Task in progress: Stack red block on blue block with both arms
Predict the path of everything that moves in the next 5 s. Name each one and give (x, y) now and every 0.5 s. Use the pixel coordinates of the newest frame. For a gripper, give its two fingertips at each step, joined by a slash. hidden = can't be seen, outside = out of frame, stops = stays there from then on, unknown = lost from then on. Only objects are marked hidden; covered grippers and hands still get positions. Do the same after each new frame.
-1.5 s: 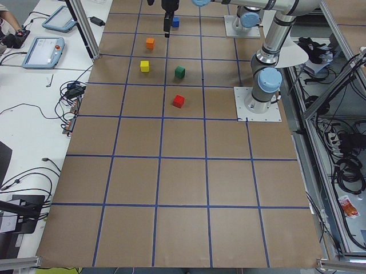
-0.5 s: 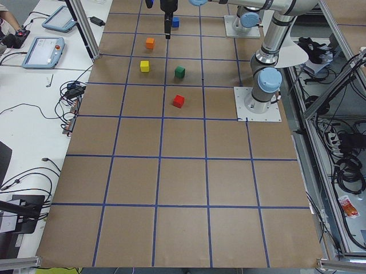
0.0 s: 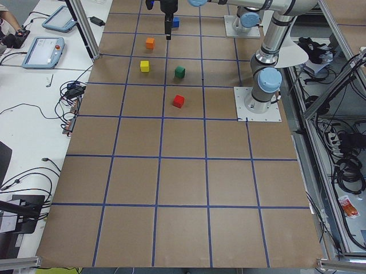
red block: (178, 102) (178, 102) (178, 102) (178, 102) (178, 102) (178, 102) (178, 102) (176, 82) (174, 63) (172, 50) (170, 53)
robot's left gripper: (169, 40)/(171, 29) (170, 44)/(173, 33) (170, 68)/(173, 56) (170, 87)/(174, 75) (174, 100)/(178, 88) (177, 104)/(182, 93) (174, 104)/(177, 97) (167, 92)/(169, 85) (166, 60)/(168, 54) (171, 51)/(172, 46) (168, 56)/(169, 50)

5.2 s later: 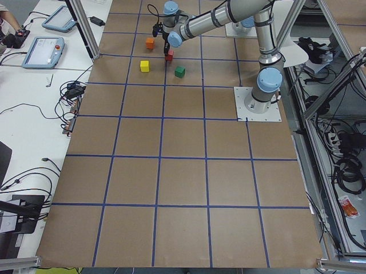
robot's left gripper: (167, 56)/(169, 50) (162, 51)/(164, 42) (161, 41)/(165, 31) (168, 37)/(172, 26) (169, 43)/(173, 32) (170, 47)/(174, 36) stops
robot's right gripper: outside outside outside (181, 4)/outside (172, 22)/(172, 15) (169, 38)/(167, 31) (168, 47)/(166, 40) (169, 52)/(167, 44) (171, 54)/(168, 47) (171, 56)/(169, 48) (170, 57)/(168, 50)

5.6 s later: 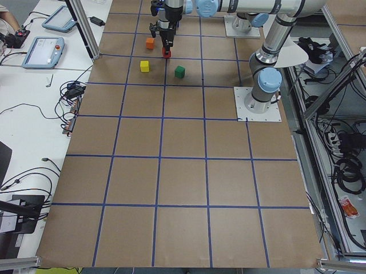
red block: (166, 53) (167, 28) hidden hidden hidden hidden hidden hidden hidden hidden hidden
robot's right gripper: (167, 54)/(166, 49) (168, 32)/(167, 27) (169, 18)/(170, 14) (173, 15)/(172, 10) (175, 16)/(174, 11) (176, 18)/(175, 14) (177, 18)/(176, 14) (177, 18)/(177, 14) (177, 19)/(176, 11) (176, 12)/(175, 5) outside

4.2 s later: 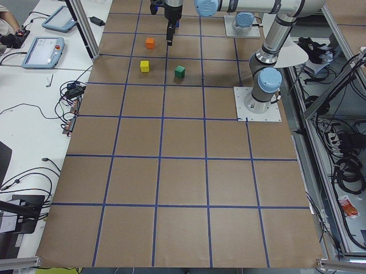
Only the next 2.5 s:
robot's right gripper: (177, 17)/(176, 10) (176, 3)/outside outside outside outside outside

